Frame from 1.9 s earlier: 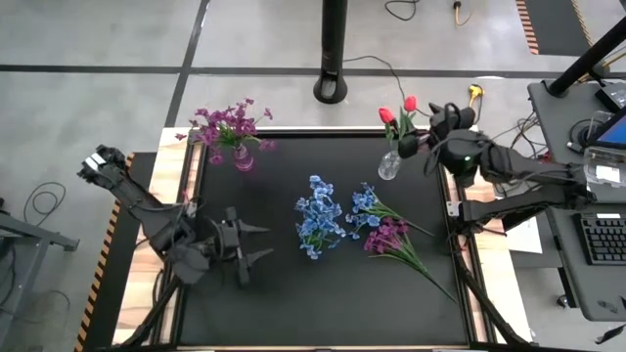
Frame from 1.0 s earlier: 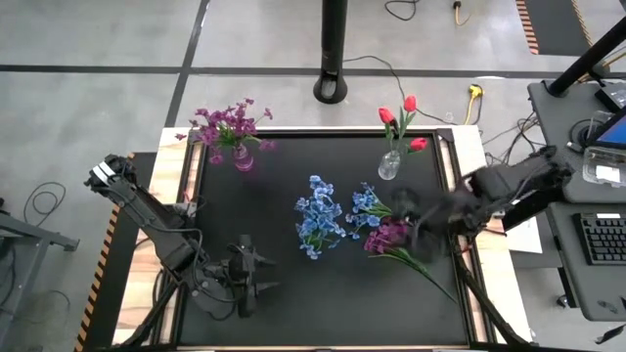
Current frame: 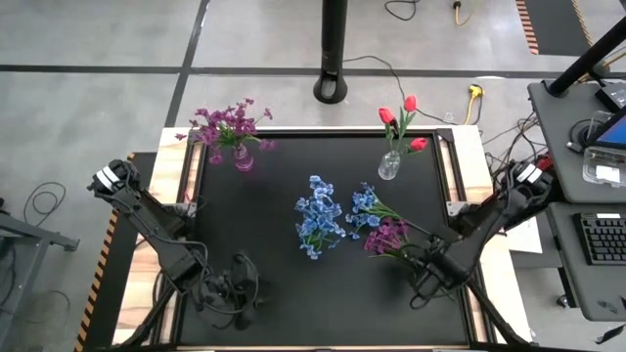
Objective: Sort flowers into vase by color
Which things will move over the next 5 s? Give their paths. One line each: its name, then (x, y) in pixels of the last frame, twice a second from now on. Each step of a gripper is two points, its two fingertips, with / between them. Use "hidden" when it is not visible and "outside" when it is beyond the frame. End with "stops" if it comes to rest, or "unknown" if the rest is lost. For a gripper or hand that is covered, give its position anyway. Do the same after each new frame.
purple flower bunch with long stem: (401, 251) (399, 253) (396, 255) (398, 252) (405, 245) (417, 277) (425, 296) (429, 292) (419, 291) (378, 311) (352, 317)
left gripper: (265, 280)/(266, 299) (270, 262)/(274, 283) (275, 259)/(279, 277) (281, 265)/(284, 286) (293, 281)/(291, 303) (301, 291)/(305, 316) (302, 296)/(318, 322) (305, 288)/(320, 315) (326, 274)/(331, 303) (342, 277)/(343, 304) (348, 286)/(349, 301)
right gripper: (408, 248)/(397, 266) (406, 256)/(401, 263) (405, 259)/(403, 263) (410, 256)/(408, 260) (420, 251)/(419, 255) (427, 271)/(427, 275) (423, 286)/(424, 289) (422, 283)/(423, 287) (404, 283)/(405, 287) (369, 294)/(370, 298) (351, 288)/(353, 303)

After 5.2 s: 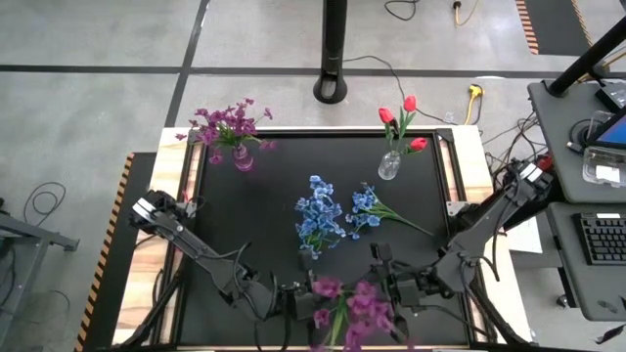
purple flower bunch with long stem: (350, 315) (321, 286) (280, 225) (239, 164) (225, 135) (227, 127) (232, 122) (235, 119) (234, 118) (238, 121) (237, 127)
purple flower bunch: (228, 130) (228, 130) (228, 130) (228, 130) (228, 130) (228, 130) (230, 129) (234, 127) (237, 124) stops
left gripper: (348, 292)/(348, 297) (313, 274)/(313, 278) (279, 226)/(280, 229) (245, 178)/(248, 181) (232, 153)/(235, 155) (233, 143)/(236, 146) (236, 138)/(239, 141) (239, 137)/(242, 140) (242, 139)/(245, 141) (245, 140)/(248, 143) (246, 142)/(249, 145)
right gripper: (352, 280)/(356, 306) (370, 250)/(373, 281) (368, 243)/(368, 273) (366, 235)/(363, 265) (361, 216)/(355, 246) (352, 191)/(344, 219) (351, 184)/(343, 212) (352, 181)/(343, 210) stops

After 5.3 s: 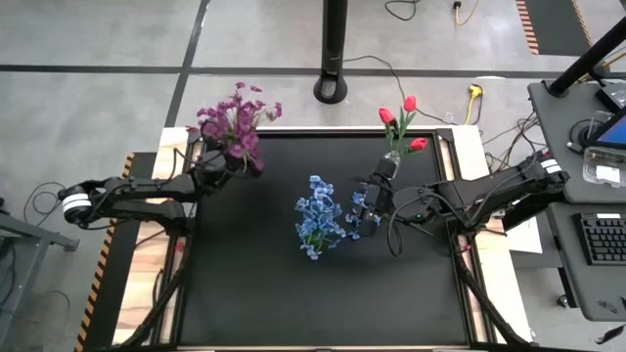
purple flower bunch with long stem: (237, 131) (236, 130) (236, 130) (237, 131) (240, 136) (241, 142) (242, 146) (243, 150) stops
purple glass vase: (246, 160) (246, 161) (245, 162) (244, 163) (243, 165) (242, 170) (241, 173) (241, 175) hidden hidden hidden
left gripper: (246, 144)/(249, 147) (248, 144)/(251, 147) (249, 145)/(252, 148) (250, 148)/(253, 151) (252, 154)/(254, 157) (255, 164)/(257, 167) (255, 170)/(257, 173) (256, 177)/(257, 180) (257, 185)/(258, 188) stops

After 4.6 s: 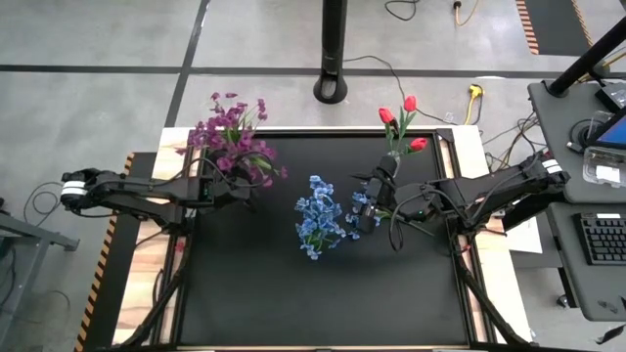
purple flower bunch with long stem: (245, 153) (247, 153) (243, 152) (237, 151) (232, 149) (227, 148) (223, 147) (216, 147) (209, 144) (202, 140) (190, 136)
purple flower bunch: (228, 131) (228, 131) (228, 131) (228, 131) (229, 131) (231, 134) (233, 136) (234, 139) (234, 142) stops
left gripper: (257, 184)/(258, 187) (258, 183)/(259, 187) (257, 180)/(259, 191) (257, 176)/(260, 196) (256, 173)/(261, 199) (254, 175)/(259, 203) (251, 177)/(257, 206) (247, 176)/(252, 204) (244, 172)/(248, 197) (241, 169)/(243, 191) (234, 162)/(236, 184)

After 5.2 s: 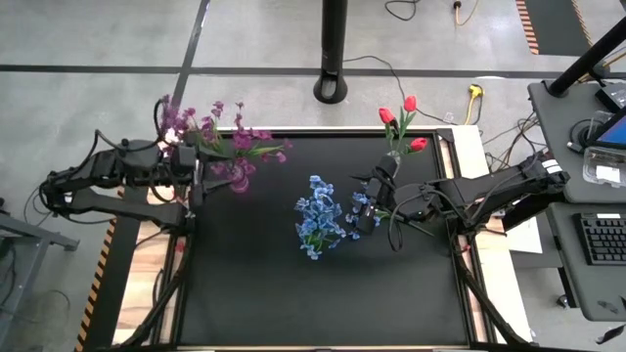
purple flower bunch with long stem: (184, 134) (179, 134) (179, 129) (184, 118) (232, 95) (275, 106) (286, 115) (287, 118) (286, 116) (284, 112) (287, 129)
left gripper: (231, 157)/(233, 181) (231, 147)/(234, 170) (236, 136)/(241, 160) (248, 126)/(253, 152) (277, 115)/(283, 144) (302, 116)/(307, 147) (309, 119)/(313, 150) (313, 126)/(313, 156) (301, 130)/(300, 164) (281, 132)/(280, 171) (262, 139)/(263, 171)
right gripper: (348, 176)/(342, 204) (349, 175)/(342, 204) (348, 168)/(341, 198) (344, 154)/(339, 183) (314, 139)/(308, 168) (284, 135)/(281, 161) (276, 135)/(275, 160) (276, 133)/(275, 153) (275, 132)/(274, 144) (273, 132)/(272, 137) (279, 137)/(278, 142)

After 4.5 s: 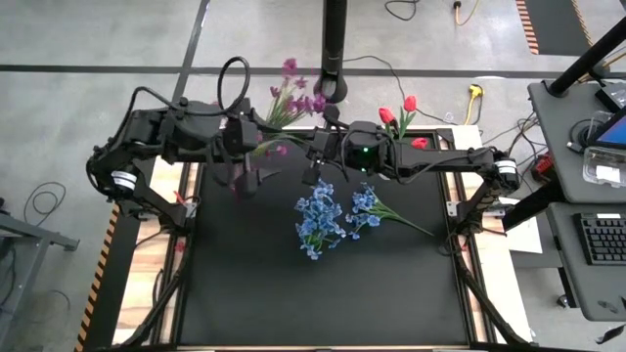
purple flower bunch with long stem: (284, 110) (287, 128) (290, 145) (291, 146) (291, 148) (291, 147) (294, 149) (294, 154) (293, 172) (302, 190) (317, 202)
left gripper: (283, 132)/(281, 171) (264, 139)/(265, 171) (245, 146)/(248, 171) (260, 149)/(261, 173) (267, 154)/(268, 169) (267, 157)/(268, 166) (265, 162)/(267, 166) (257, 171)/(259, 175) (256, 190)/(258, 194) (271, 206)/(272, 210) (291, 216)/(291, 220)
right gripper: (273, 132)/(272, 137) (279, 136)/(278, 141) (285, 141)/(284, 146) (289, 144)/(288, 149) (290, 145)/(289, 150) (291, 142)/(289, 156) (305, 135)/(301, 158) (334, 140)/(328, 165) (340, 167)/(338, 192) (331, 188)/(332, 213) (319, 199)/(322, 224)

